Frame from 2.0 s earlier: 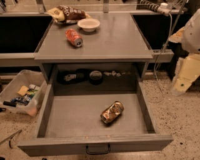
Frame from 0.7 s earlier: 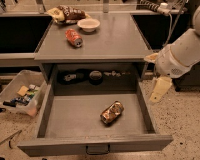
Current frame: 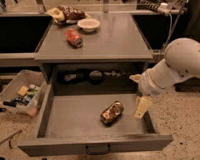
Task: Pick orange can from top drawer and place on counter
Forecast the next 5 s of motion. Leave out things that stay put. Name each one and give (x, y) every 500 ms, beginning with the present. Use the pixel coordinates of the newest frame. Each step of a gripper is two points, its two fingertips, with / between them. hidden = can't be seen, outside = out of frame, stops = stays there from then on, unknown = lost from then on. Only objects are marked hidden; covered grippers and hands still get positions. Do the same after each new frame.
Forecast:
orange-gold can: (112, 112) (112, 112) (112, 112) (112, 112) (112, 112) (112, 112) (111, 112) (108, 116) (108, 113) (108, 109) (111, 97)
robot gripper with yellow fingers: (130, 77)/(137, 118) (129, 78)/(136, 118) (124, 82)/(131, 121) (116, 89)/(124, 126) (108, 95)/(117, 131) (108, 96)/(117, 131) (106, 96)/(116, 132) (107, 100)/(115, 129) (108, 101)/(114, 124) (109, 101)/(113, 119) (112, 90)/(115, 107)

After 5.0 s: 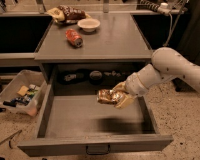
orange-gold can: (111, 97) (110, 92) (106, 77) (106, 56) (105, 35) (105, 21) (107, 22) (113, 27) (114, 34) (113, 40) (112, 42)
robot gripper with yellow fingers: (112, 90)/(115, 107) (111, 84)/(114, 102) (107, 69)/(111, 88) (107, 48)/(110, 67) (107, 27)/(109, 47) (108, 14)/(109, 33) (110, 15)/(111, 33) (117, 21)/(116, 37) (119, 29)/(117, 44) (118, 35)/(115, 50) (118, 38)/(115, 52)

